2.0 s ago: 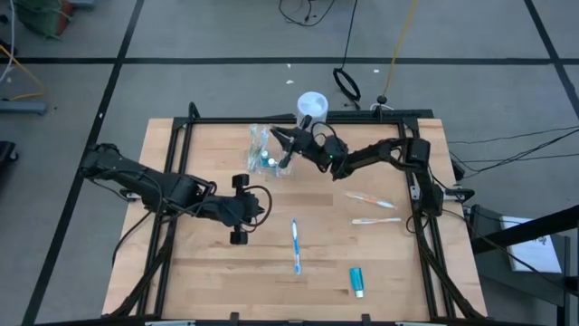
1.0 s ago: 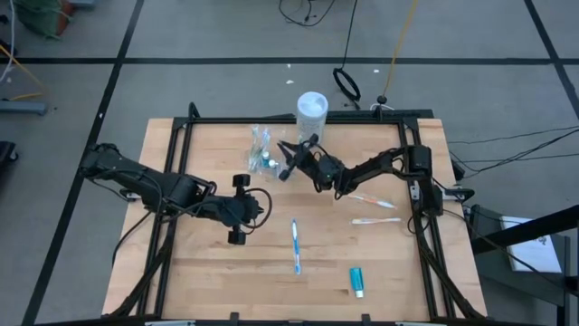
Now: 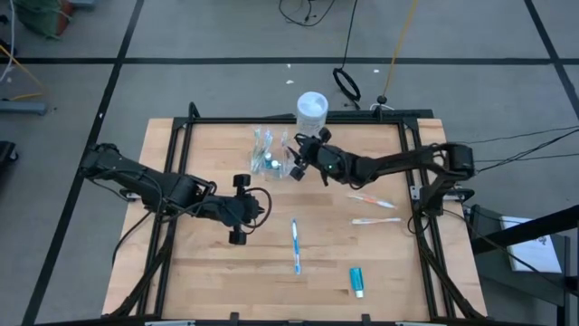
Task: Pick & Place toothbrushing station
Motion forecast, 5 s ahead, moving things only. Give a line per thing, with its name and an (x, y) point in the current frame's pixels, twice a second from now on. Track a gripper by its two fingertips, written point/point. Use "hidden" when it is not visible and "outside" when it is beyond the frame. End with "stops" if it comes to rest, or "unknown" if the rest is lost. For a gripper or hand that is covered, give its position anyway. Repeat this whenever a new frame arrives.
blue and white toothbrush: (296, 246) (296, 246) (296, 246) (296, 246) (296, 246) (296, 247) (297, 241) (298, 222) (286, 180) (274, 158) (270, 158)
robot's left gripper: (265, 210)/(264, 211) (265, 209)/(265, 210) (271, 220)/(271, 222) (289, 233)/(288, 235) (299, 236)/(298, 240) (300, 245)/(292, 253) (296, 246)/(294, 249) (299, 229)/(299, 229) (286, 181)/(286, 182) (277, 159)/(277, 159) (267, 157)/(267, 158)
robot's right gripper: (288, 147)/(295, 139) (296, 146)/(301, 138) (316, 185)/(318, 176) (347, 203)/(348, 195) (357, 214)/(358, 206) (354, 214)/(355, 205) (354, 214)/(355, 205) (354, 214)/(354, 205) (349, 214)/(350, 206) (343, 214)/(344, 205) (343, 214)/(344, 205)

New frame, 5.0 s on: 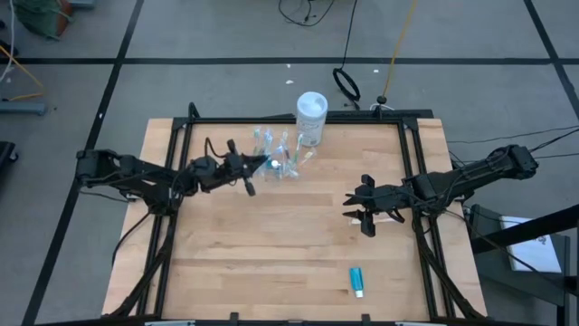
blue and white toothbrush: (270, 158) (268, 155) (267, 153) (265, 151) (264, 153) (268, 157) (267, 157) (263, 156) stops
robot's left gripper: (267, 157)/(267, 158) (267, 157)/(267, 157) (265, 150)/(266, 150) (265, 152)/(265, 152) (262, 153)/(266, 158) (269, 151)/(273, 158) (277, 151)/(279, 156) (270, 147)/(270, 148) (255, 148)/(255, 148) (252, 149)/(253, 150) (249, 148)/(255, 154)
robot's right gripper: (343, 214)/(344, 205) (343, 214)/(344, 205) (334, 207)/(333, 197) (333, 206)/(333, 196) stops

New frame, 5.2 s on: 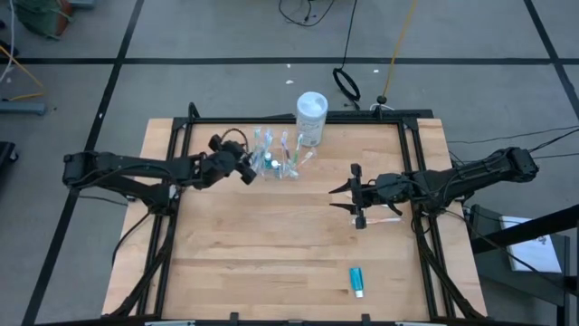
orange and white toothbrush: (371, 200) (371, 200) (371, 200) (370, 200) (367, 199) (333, 181) (303, 157) (288, 152) (281, 152) (277, 153) (276, 154)
robot's left gripper: (247, 145)/(254, 153) (255, 159)/(260, 169) (255, 160)/(260, 169) (255, 160)/(260, 169) (255, 160)/(260, 169) (255, 160)/(260, 169) (257, 160)/(262, 169) (257, 160)/(262, 169) (257, 160)/(262, 170) (257, 160)/(262, 169) (256, 153)/(262, 162)
robot's right gripper: (330, 203)/(330, 193) (330, 203)/(330, 193) (338, 193)/(339, 183) (360, 197)/(363, 190) (357, 196)/(358, 195) (329, 181)/(329, 181) (302, 154)/(302, 154) (284, 145)/(284, 145) (287, 151)/(287, 151) (288, 148)/(290, 146) (292, 154)/(295, 148)

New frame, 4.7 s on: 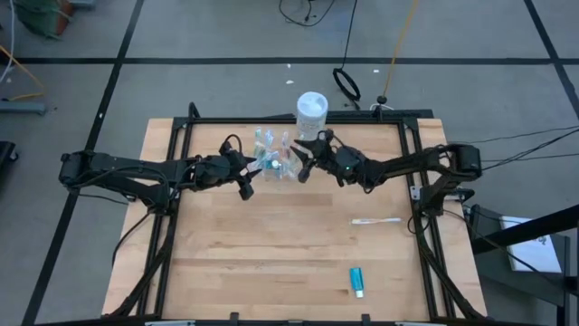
orange and white toothbrush: (276, 154) (276, 154) (276, 154) (276, 154) hidden hidden hidden (289, 156) stops
robot's left gripper: (257, 160)/(262, 169) (249, 144)/(257, 150) (260, 139)/(266, 142) (273, 140)/(274, 141) (293, 140)/(294, 141) (297, 146)/(298, 148) (294, 146)/(297, 154) (278, 144)/(282, 155) (268, 151)/(272, 160) (271, 151)/(271, 151) (250, 144)/(250, 144)
robot's right gripper: (291, 147)/(294, 142) (296, 169)/(298, 163) (302, 175)/(304, 168) (304, 176)/(305, 170) (304, 176)/(305, 170) (307, 179)/(308, 172) stops

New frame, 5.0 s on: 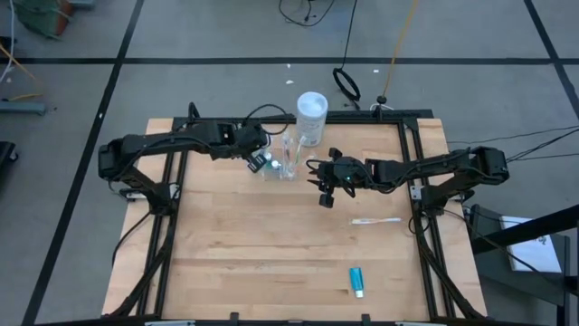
robot's left gripper: (250, 144)/(250, 144) (248, 147)/(250, 149) (237, 136)/(244, 144) (238, 135)/(244, 141) (242, 140)/(247, 145) (244, 144)/(248, 149) (245, 143)/(249, 148) (252, 141)/(256, 146) (253, 144)/(257, 149) (257, 147)/(261, 152) (262, 154)/(266, 159)
robot's right gripper: (308, 180)/(309, 174) (307, 179)/(308, 173) (307, 179)/(308, 173) (321, 202)/(322, 196) (363, 241)/(363, 235) (368, 249)/(367, 243) (355, 267)/(351, 261) (359, 276)/(355, 271) (348, 272)/(343, 264) (364, 284)/(355, 276) (360, 286)/(351, 282)

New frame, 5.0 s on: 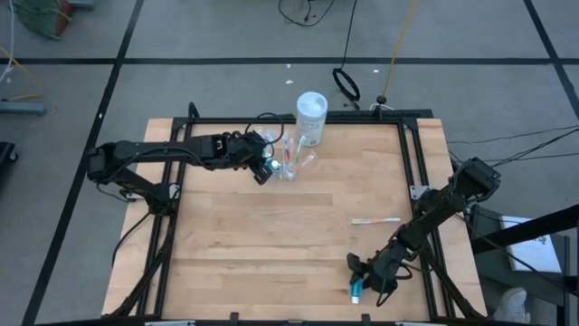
teal toothpaste tube: (356, 288) (340, 260) (324, 233) (308, 206) (306, 206) (304, 206) (301, 206) (283, 178) (274, 163) stops
robot's left gripper: (262, 154)/(266, 159) (265, 159)/(268, 163) (280, 177)/(282, 183) (300, 197)/(301, 207) (305, 201)/(306, 218) (306, 201)/(306, 209) (300, 203)/(300, 209) (268, 176)/(269, 182) (265, 159)/(266, 165) (265, 161)/(267, 168) (264, 154)/(267, 163)
robot's right gripper: (360, 286)/(351, 282) (352, 281)/(348, 278) (316, 222)/(315, 217) (309, 208)/(309, 202) (311, 208)/(310, 202) (311, 207)/(310, 202) (312, 210)/(311, 200) (313, 208)/(312, 195) stops

